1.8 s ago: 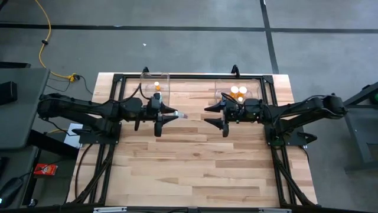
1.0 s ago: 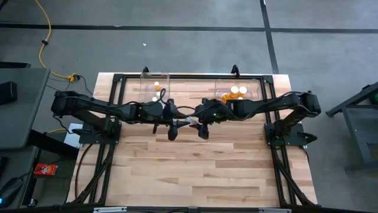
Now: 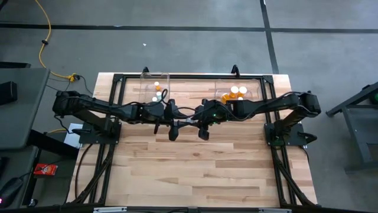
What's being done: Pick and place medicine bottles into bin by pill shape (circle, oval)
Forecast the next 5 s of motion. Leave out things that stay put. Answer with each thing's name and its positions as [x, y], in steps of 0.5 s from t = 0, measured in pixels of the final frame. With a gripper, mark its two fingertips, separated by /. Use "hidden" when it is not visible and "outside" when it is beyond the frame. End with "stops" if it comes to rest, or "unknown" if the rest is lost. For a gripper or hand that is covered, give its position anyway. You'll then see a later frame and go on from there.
small clear bottle with white cap: [191, 121] [203, 117] [214, 112] [217, 111] hidden hidden hidden hidden [249, 98] stops
robot's left gripper: [190, 119]/[190, 124] [182, 109]/[183, 117] [166, 105]/[165, 113] [164, 107]/[164, 115] [164, 106]/[164, 114] [164, 105]/[164, 112] [164, 105]/[164, 113] [164, 106]/[165, 113] [164, 106]/[165, 114] [164, 106]/[164, 113] [164, 99]/[165, 108]
robot's right gripper: [190, 124]/[191, 120] [203, 118]/[203, 115] [211, 116]/[212, 112] [215, 114]/[215, 110] [223, 90]/[225, 88] [241, 91]/[245, 90] [247, 100]/[251, 99] [246, 99]/[250, 98] [242, 95]/[249, 92] [220, 95]/[225, 90] [215, 109]/[217, 101]

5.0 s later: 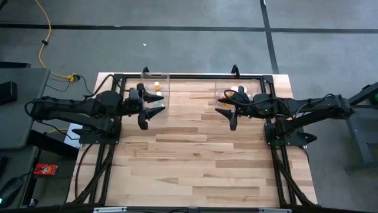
robot's left gripper: [164, 99]/[165, 108] [164, 100]/[164, 109] [156, 111]/[156, 111] [147, 114]/[147, 114] [149, 120]/[149, 120] stops
robot's right gripper: [215, 109]/[217, 101] [215, 109]/[217, 101] [215, 111]/[217, 103] [214, 108]/[216, 102] [217, 107]/[217, 106] [230, 115]/[230, 115] [241, 120]/[241, 120] [237, 123]/[237, 123] stops

